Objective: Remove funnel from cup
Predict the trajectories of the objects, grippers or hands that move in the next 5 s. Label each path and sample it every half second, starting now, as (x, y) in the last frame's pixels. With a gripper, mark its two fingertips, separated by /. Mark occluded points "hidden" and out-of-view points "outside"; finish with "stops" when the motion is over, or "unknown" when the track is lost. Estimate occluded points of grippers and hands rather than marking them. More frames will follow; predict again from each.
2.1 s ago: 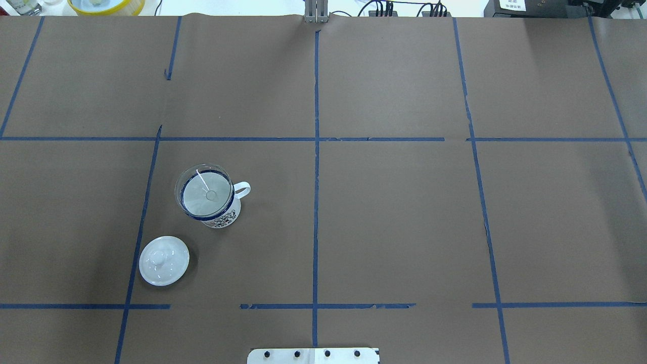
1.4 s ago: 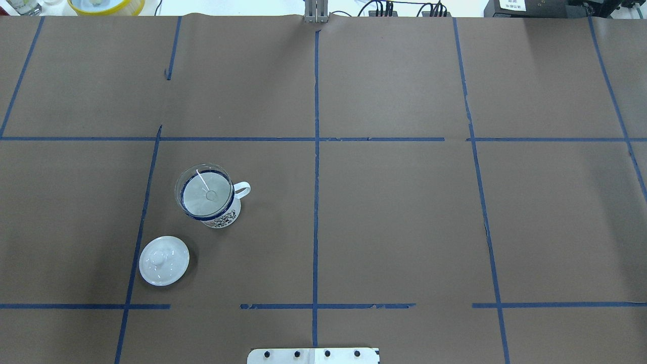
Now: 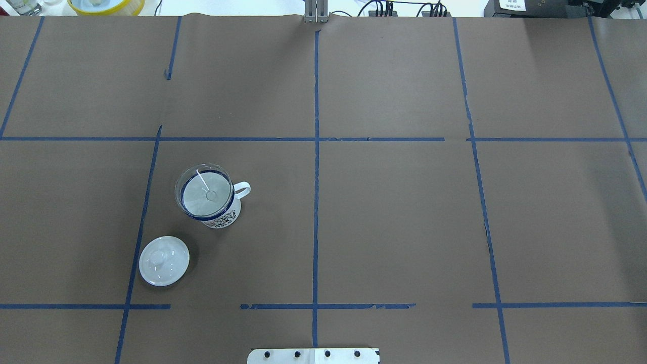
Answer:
clear glass funnel: (205, 192) (205, 192) (205, 192) (205, 192) (205, 192) (204, 193) (196, 173) (184, 140) (183, 109) (187, 87) (183, 92)
robot's left gripper: outside (45, 106)/(86, 104) (162, 146)/(205, 137) (208, 184)/(249, 176) (214, 193)/(248, 187) (227, 190)/(232, 190) (216, 179)/(218, 178) (198, 127)/(200, 126) (207, 75)/(208, 74) (191, 66)/(192, 65) (187, 73)/(188, 71)

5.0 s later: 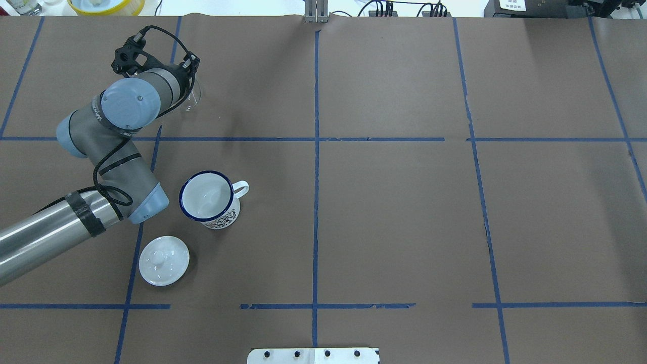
robot's left gripper: (187, 73)/(188, 71) (179, 81)/(195, 61) (149, 103)/(176, 83) (76, 172)/(111, 161) (85, 233)/(124, 229) (125, 254)/(166, 249) (135, 254)/(176, 249) (135, 255)/(176, 250) (137, 256)/(177, 252) (143, 257)/(173, 253) (151, 256)/(166, 254)

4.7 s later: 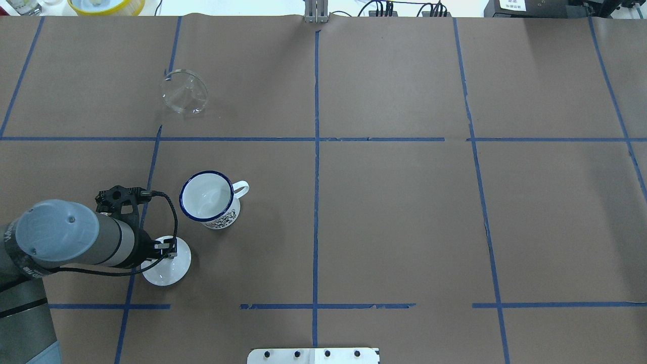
white round lid: (166, 261) (160, 260) (141, 254) (140, 237) (172, 215) (195, 193) (199, 190) stops
robot's left gripper: (149, 256)/(169, 254) (150, 255)/(166, 253) (128, 253)/(144, 251) (114, 234)/(131, 231) (156, 211)/(173, 208) (182, 190)/(199, 188) (181, 180)/(198, 178) (187, 182)/(204, 180) stops

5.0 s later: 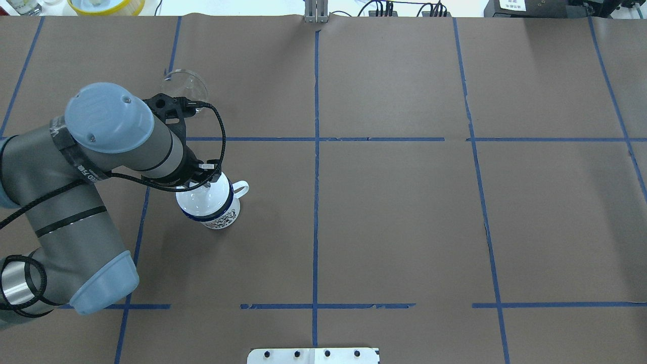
robot's left gripper: (188, 185)/(204, 183) (188, 185)/(205, 184) (188, 185)/(204, 184) (184, 186)/(210, 185) (170, 179)/(214, 178) (89, 129)/(133, 135) outside outside outside outside outside

